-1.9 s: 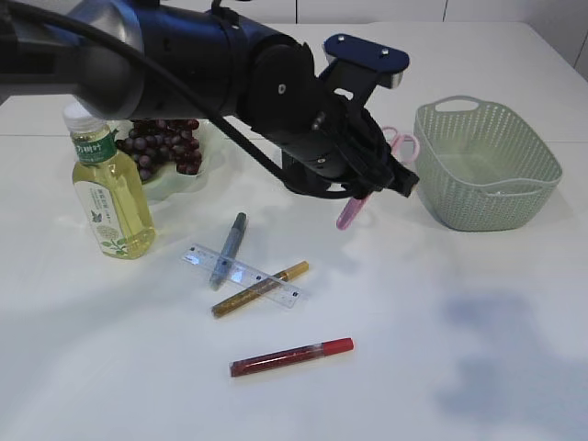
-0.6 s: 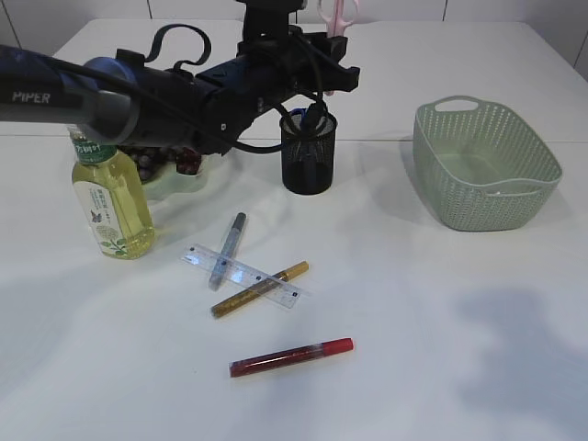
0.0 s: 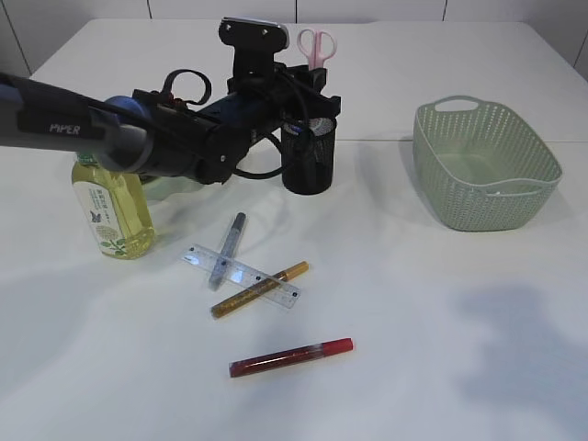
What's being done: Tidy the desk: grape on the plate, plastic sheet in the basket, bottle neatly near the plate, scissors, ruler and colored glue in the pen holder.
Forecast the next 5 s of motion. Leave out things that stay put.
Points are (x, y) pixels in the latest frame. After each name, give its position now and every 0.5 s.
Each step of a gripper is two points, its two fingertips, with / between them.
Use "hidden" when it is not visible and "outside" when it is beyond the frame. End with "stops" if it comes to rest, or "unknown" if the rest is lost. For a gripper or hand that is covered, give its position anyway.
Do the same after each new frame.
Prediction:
pink scissors: (313, 76) (310, 83) (307, 87) (306, 115) (304, 147) (304, 147) (304, 147) (304, 147) (304, 147) hidden hidden
robot's left gripper: (315, 73)/(327, 75) (308, 80)/(319, 82) (308, 82)/(320, 84) (307, 88)/(321, 90) (304, 93)/(320, 95) (279, 73)/(297, 75) (196, 66)/(219, 69) (46, 49)/(99, 60) (15, 32)/(64, 36) outside outside
robot's right gripper: outside outside outside outside outside outside outside (449, 188)/(482, 180) (326, 185)/(355, 175) (276, 209)/(302, 195) (245, 250)/(269, 236)

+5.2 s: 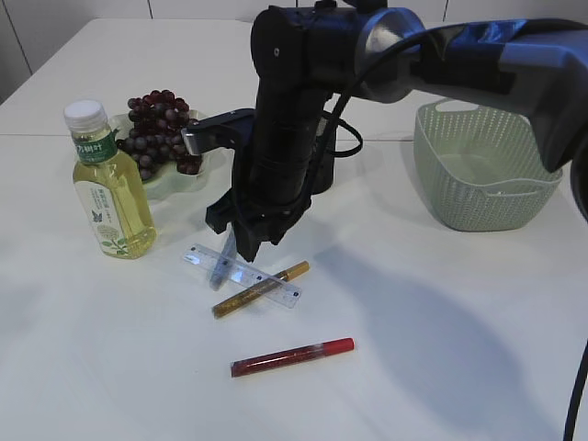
clear plastic ruler: (242, 276) (242, 276) (240, 276) (239, 277) (237, 278) (230, 274) (225, 271) (228, 273) (228, 273) (231, 273) (236, 271)
robot's right gripper: (245, 254)/(269, 240) (237, 259)/(265, 239) (226, 260)/(254, 240) (216, 263)/(243, 243) (221, 285)/(247, 265) (224, 282)/(250, 262) (221, 278)/(247, 258) (221, 277)/(247, 257) (221, 285)/(247, 265) (221, 286)/(247, 266) (229, 288)/(247, 273)

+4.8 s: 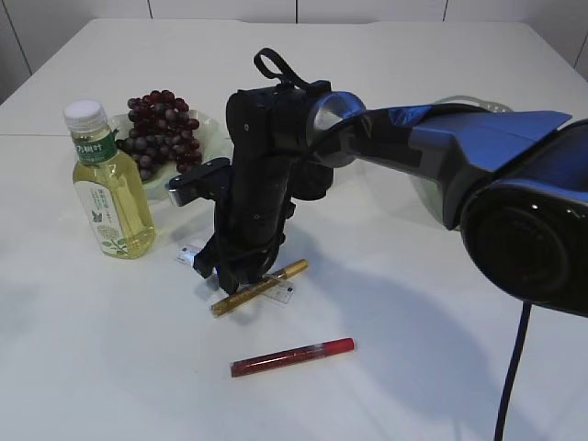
clear plastic ruler: (235, 274) (237, 267) (233, 259) (232, 229) (242, 188) (276, 146) (313, 84) (309, 76) (306, 67) stops
robot's right gripper: (226, 288)/(248, 270) (228, 281)/(245, 266) (223, 270)/(241, 257) (217, 242)/(237, 230) (231, 209)/(254, 197) (259, 171)/(282, 156) (303, 70)/(328, 59) (289, 36)/(312, 27) (294, 57)/(316, 50) (292, 68)/(313, 62) (292, 69)/(313, 63)

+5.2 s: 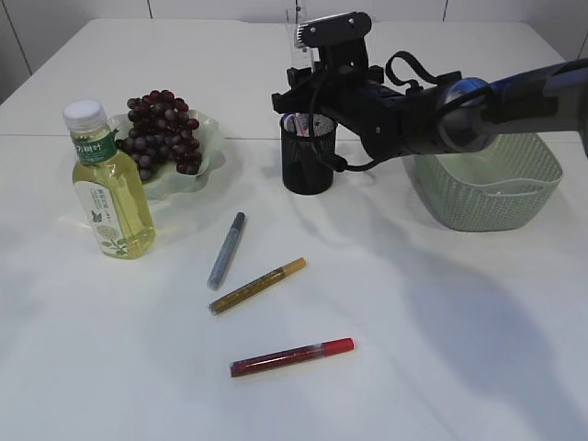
clear plastic ruler: (303, 70) (308, 131) stops
robot's left gripper: outside outside outside outside (69, 77)/(102, 82) (205, 157)/(230, 161) (217, 219)/(239, 222) (217, 247)/(238, 250) (218, 255)/(239, 259) stops
robot's right gripper: (293, 77)/(314, 70) (291, 89)/(319, 83) (309, 51)/(340, 45) (347, 85)/(383, 85) (354, 92)/(391, 95) (444, 191)/(483, 190) (492, 178)/(530, 177) stops

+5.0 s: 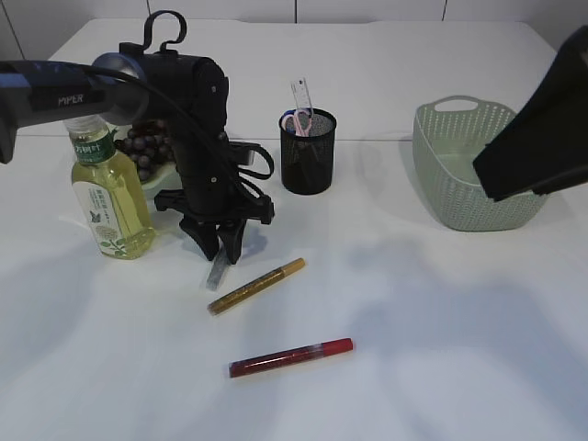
silver glitter glue pen: (226, 251) (226, 250) (228, 227) (230, 203) (229, 160) (227, 105) (264, 63) (299, 51) (309, 60) (309, 66) (307, 73)
robot's left gripper: (220, 255)/(238, 258) (222, 259)/(237, 262) (227, 259)/(232, 260) (228, 217)/(233, 219) (220, 195)/(226, 195) (229, 133)/(235, 133) (275, 71)/(280, 71) (309, 51)/(314, 51) (318, 75)/(324, 75) (318, 76)/(324, 76) (311, 83)/(318, 84)
robot's right gripper: (492, 178)/(531, 177) (492, 178)/(531, 177) (492, 178)/(531, 177) (492, 178)/(531, 177) (492, 174)/(531, 172) (494, 147)/(534, 144) (538, 184)/(582, 174) (529, 211)/(571, 198) (529, 199)/(571, 186) stops

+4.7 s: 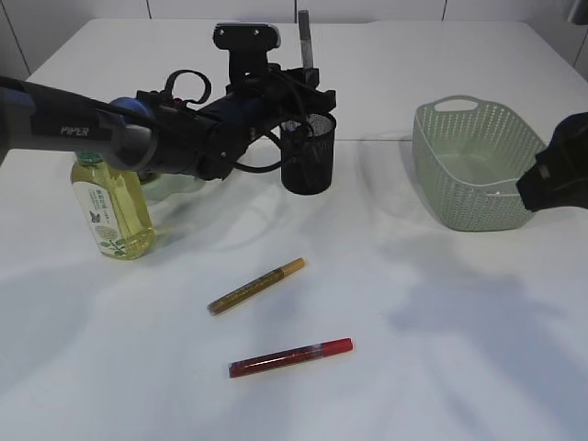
silver glitter glue pen: (309, 66) (306, 76) (307, 91) (313, 112) (319, 132) (322, 141) stops
robot's left gripper: (316, 76)/(323, 76) (311, 90)/(318, 90) (311, 97)/(324, 99) (304, 101)/(320, 103) (247, 117)/(265, 123) (234, 204)/(247, 214) (258, 276)/(271, 288) (257, 264)/(275, 281) (254, 272)/(271, 289) (254, 274)/(268, 289) (254, 279)/(268, 294)
robot's right gripper: (528, 197)/(570, 183) (528, 196)/(570, 183) (526, 192)/(568, 179) (525, 191)/(568, 178) (521, 183)/(563, 171) (524, 188)/(566, 176) (528, 203)/(571, 192) stops

